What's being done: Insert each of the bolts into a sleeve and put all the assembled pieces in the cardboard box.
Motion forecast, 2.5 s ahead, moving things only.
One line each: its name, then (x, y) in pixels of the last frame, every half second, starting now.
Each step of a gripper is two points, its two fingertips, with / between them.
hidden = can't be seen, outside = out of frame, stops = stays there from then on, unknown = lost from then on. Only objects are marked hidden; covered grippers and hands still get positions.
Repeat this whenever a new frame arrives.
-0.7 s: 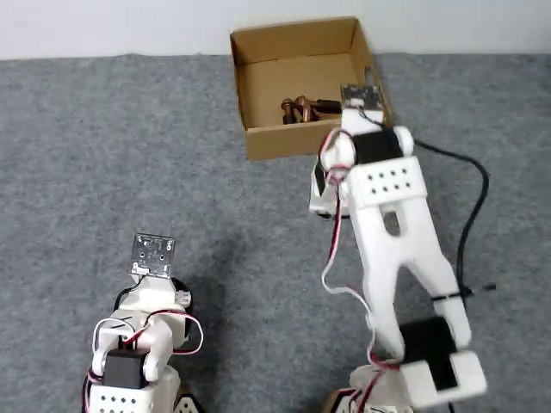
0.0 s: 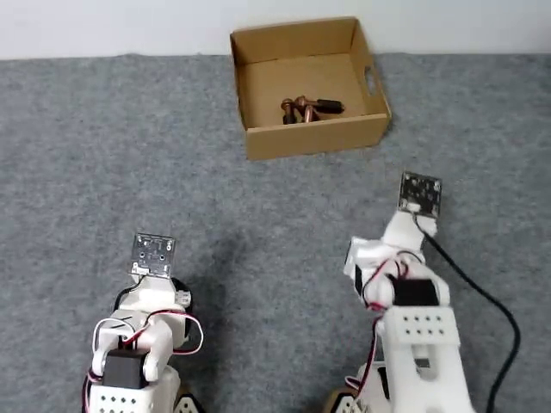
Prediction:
right gripper: (393, 254)/(366, 247) (391, 264)/(365, 257) (389, 276)/(366, 271) (387, 297)/(368, 296) (386, 307)/(372, 305) (386, 307)/(372, 305)

